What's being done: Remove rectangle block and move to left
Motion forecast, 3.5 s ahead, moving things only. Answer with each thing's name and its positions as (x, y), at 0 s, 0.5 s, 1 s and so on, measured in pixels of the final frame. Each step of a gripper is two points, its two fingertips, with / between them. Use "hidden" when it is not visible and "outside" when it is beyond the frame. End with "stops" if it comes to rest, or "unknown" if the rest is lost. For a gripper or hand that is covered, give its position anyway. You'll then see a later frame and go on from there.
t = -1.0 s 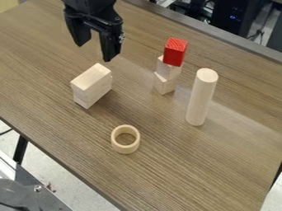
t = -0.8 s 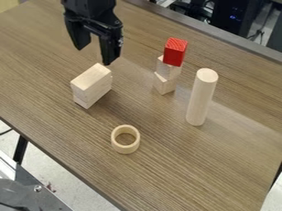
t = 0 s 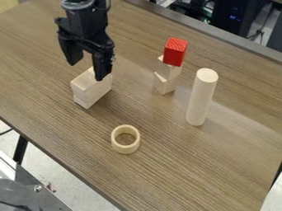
light wooden rectangular block: (91, 80) (91, 80) (89, 80) (90, 74) (95, 60) (102, 39) (107, 40) (109, 45)
black robot gripper: (74, 63)/(100, 79) (73, 71)/(97, 86) (74, 79)/(93, 92) (77, 75)/(95, 87) (82, 61)/(101, 72) (90, 40)/(109, 50) (96, 42)/(112, 51) (98, 46)/(116, 55)

